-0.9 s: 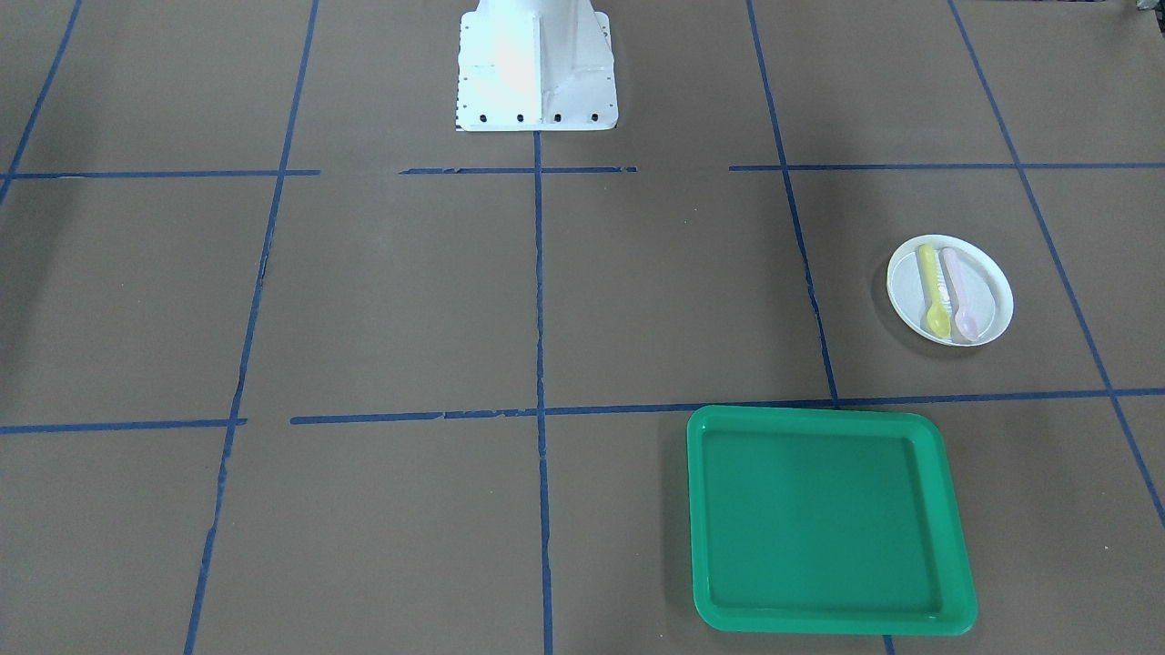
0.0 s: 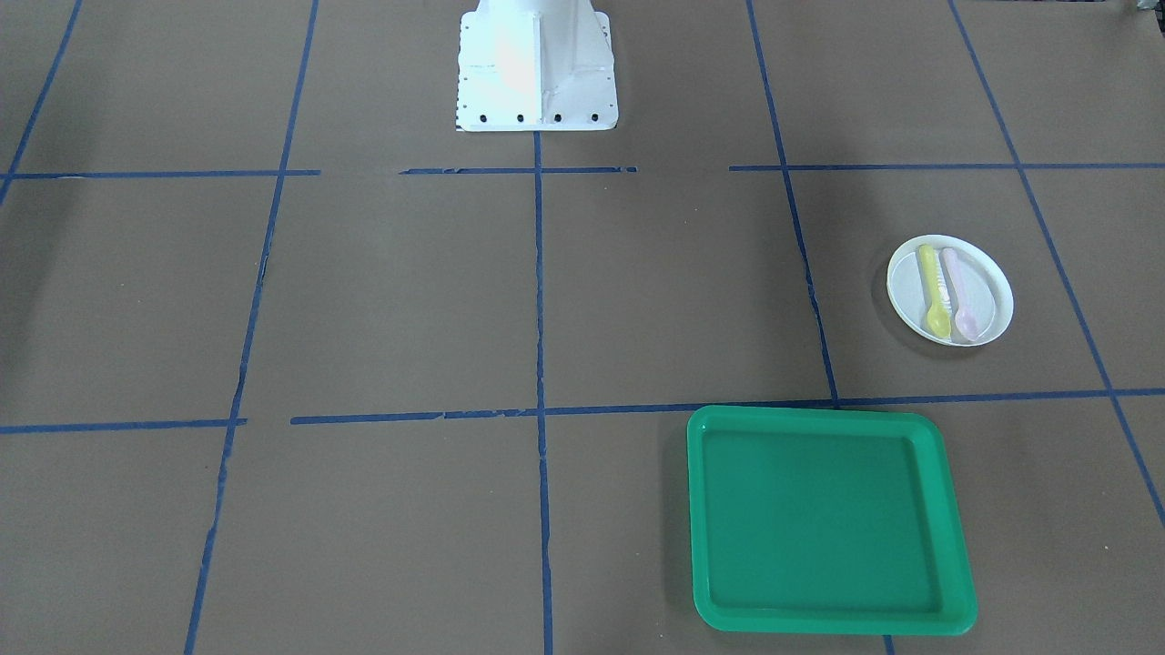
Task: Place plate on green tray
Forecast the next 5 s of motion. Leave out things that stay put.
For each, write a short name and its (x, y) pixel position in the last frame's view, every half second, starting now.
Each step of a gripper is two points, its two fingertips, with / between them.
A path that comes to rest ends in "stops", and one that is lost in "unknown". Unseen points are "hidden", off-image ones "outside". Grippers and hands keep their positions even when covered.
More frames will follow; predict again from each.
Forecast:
white plate: (950, 291) (950, 291) (950, 291) (947, 288) (926, 264) (896, 283) (854, 359) (832, 440) (836, 528) (818, 531) (815, 531)
yellow spoon: (934, 293) (934, 293) (934, 293) (930, 288) (906, 257) (873, 273) (828, 355) (806, 441) (812, 533) (798, 533) (795, 533)
pink spoon: (959, 297) (959, 297) (959, 297) (954, 293) (920, 269) (885, 288) (848, 366) (830, 449) (839, 537) (826, 538) (825, 539)
robot's left gripper: outside (1136, 294)/(1076, 281) (1056, 300)/(1004, 287) (1025, 295)/(980, 282) (976, 271)/(974, 270) (954, 266)/(953, 265) (907, 318)/(907, 318) (884, 424)/(882, 425) (885, 478)/(884, 479) (865, 468)/(850, 481) (916, 433)/(880, 454)

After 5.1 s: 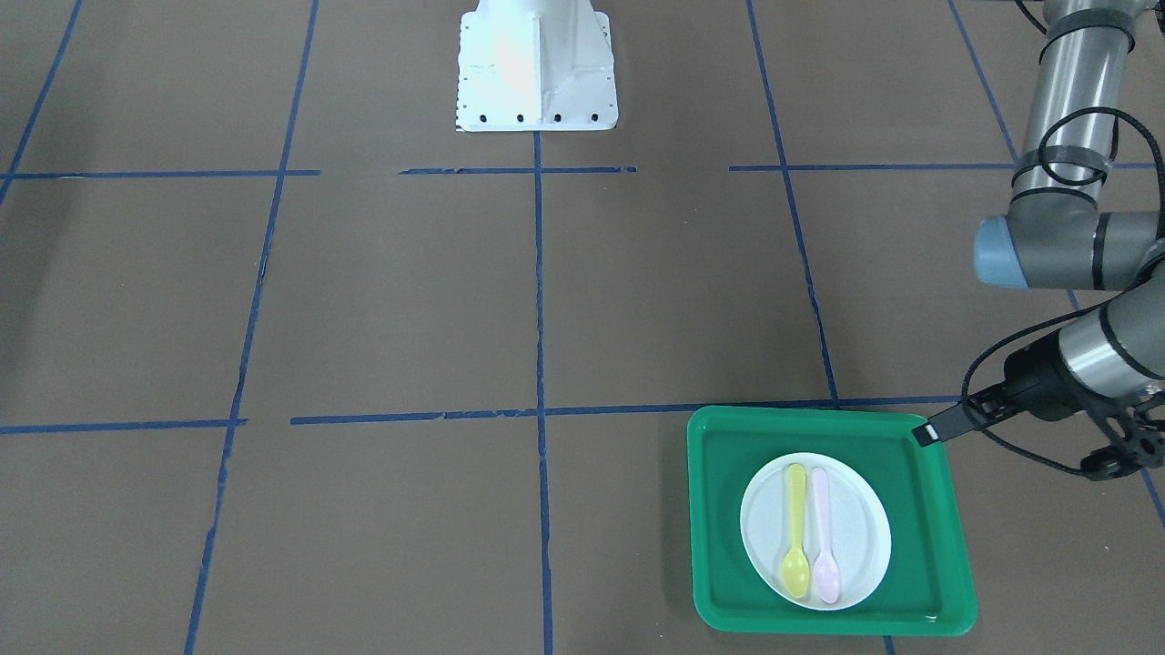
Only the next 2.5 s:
robot's left gripper: (959, 420)/(913, 439) outside/(1097, 383) outside outside stops

